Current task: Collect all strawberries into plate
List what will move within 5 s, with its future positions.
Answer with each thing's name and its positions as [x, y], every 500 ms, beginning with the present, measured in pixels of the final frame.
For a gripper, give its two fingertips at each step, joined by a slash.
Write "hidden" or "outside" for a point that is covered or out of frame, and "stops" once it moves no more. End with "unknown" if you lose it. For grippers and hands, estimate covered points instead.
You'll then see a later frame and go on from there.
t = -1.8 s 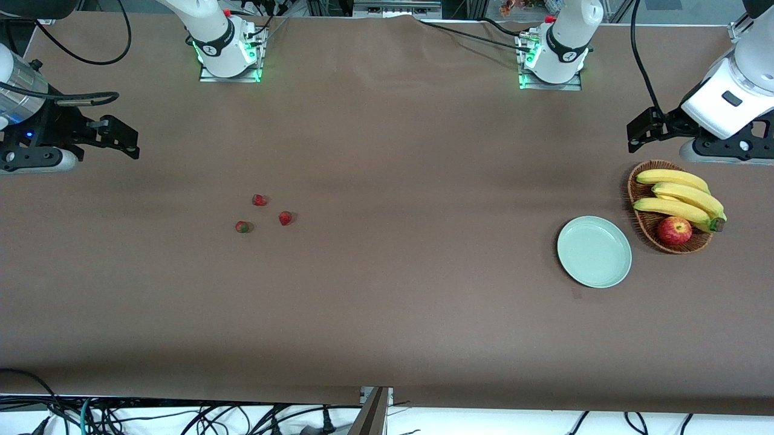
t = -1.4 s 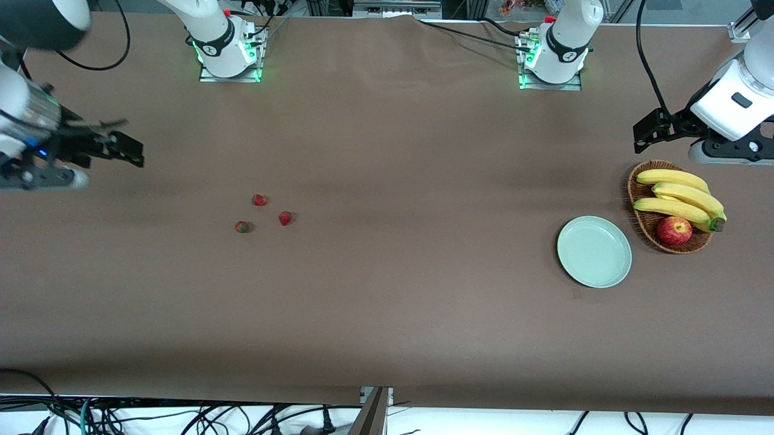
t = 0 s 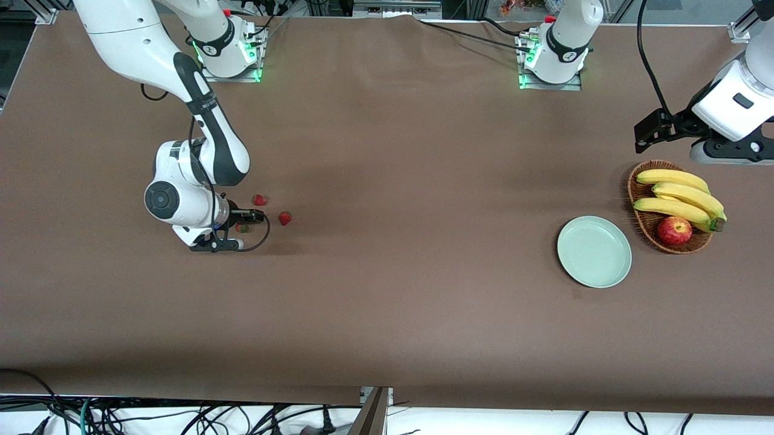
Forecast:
red strawberry: [243, 227] [268, 232] [292, 237] [348, 238] [438, 225] [471, 208] [468, 204] [468, 204] [468, 204] hidden hidden
red strawberry: [285, 219] hidden hidden hidden [285, 219] [285, 219] [285, 219] hidden [285, 219] [294, 227] [347, 234]
robot's left gripper: [638, 149]/[690, 150] [638, 149]/[690, 150] [638, 149]/[690, 150] [638, 149]/[690, 150] [638, 149]/[690, 150] [638, 149]/[690, 150] [637, 148]/[689, 149] [572, 153]/[615, 160] [504, 201]/[539, 210] [457, 204]/[487, 211] [455, 204]/[484, 210]
robot's right gripper: [232, 220]/[258, 219] [240, 225]/[251, 225] [251, 234]/[262, 234] [350, 234]/[361, 234] [440, 220]/[450, 222] [466, 206]/[483, 211] [370, 231]/[402, 238] [272, 228]/[303, 227] [276, 213]/[300, 213] [284, 222]/[294, 221] [344, 223]/[355, 224]

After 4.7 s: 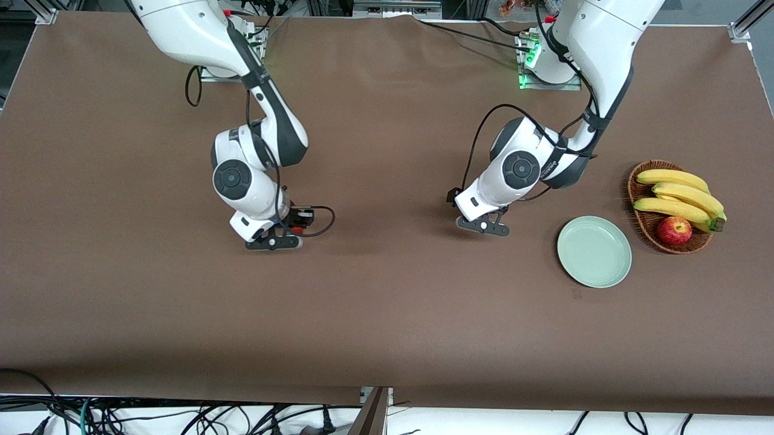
red strawberry: [298, 230] [377, 236] [401, 242] [449, 215] [491, 205] hidden hidden hidden hidden hidden hidden
robot's left gripper: [455, 204]/[485, 210] [458, 205]/[479, 209] [479, 202]/[490, 205] [556, 220]/[565, 227] [573, 237]/[580, 246] [569, 230]/[587, 256] [526, 206]/[556, 222] [509, 191]/[540, 197] [502, 183]/[531, 186] [509, 186]/[520, 187] [523, 188]/[534, 190]
robot's right gripper: [292, 226]/[303, 226] [382, 226]/[392, 227] [401, 235]/[410, 237] [454, 212]/[463, 214] [450, 209]/[471, 217] [334, 238]/[367, 242] [253, 217]/[284, 215] [243, 195]/[269, 193] [245, 202]/[266, 201] [258, 203]/[270, 202] [328, 214]/[341, 214]

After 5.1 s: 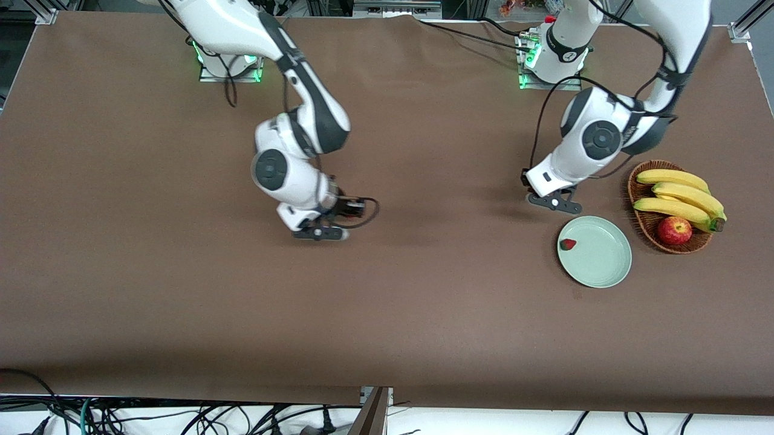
robot's left gripper: [531, 188]/[541, 191] [579, 204]/[588, 211] [583, 225]/[593, 236] [569, 210]/[594, 232] [507, 195]/[539, 204] [456, 189]/[488, 186] [450, 192]/[477, 180] [451, 188]/[469, 179] [461, 191]/[470, 186] [489, 195]/[498, 190] [547, 208]/[558, 207]
robot's right gripper: [346, 215]/[358, 215] [450, 215]/[461, 218] [441, 213]/[466, 223] [348, 221]/[382, 229] [231, 188]/[270, 192] [134, 132]/[178, 131] [119, 130]/[165, 129] [100, 144]/[148, 145] [98, 146]/[148, 148] [101, 146]/[151, 148] [105, 145]/[154, 147]

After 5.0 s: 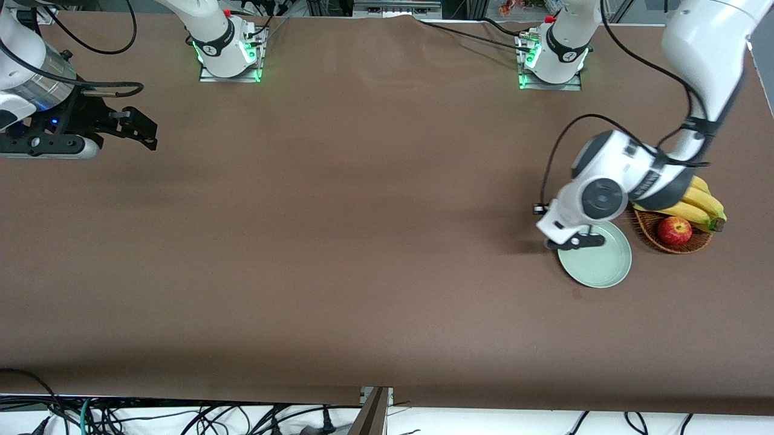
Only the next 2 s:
robot's left gripper: [547, 208]/[558, 207] [600, 234]/[612, 237] [599, 244]/[624, 253] [607, 230]/[647, 244] [641, 200]/[693, 214]

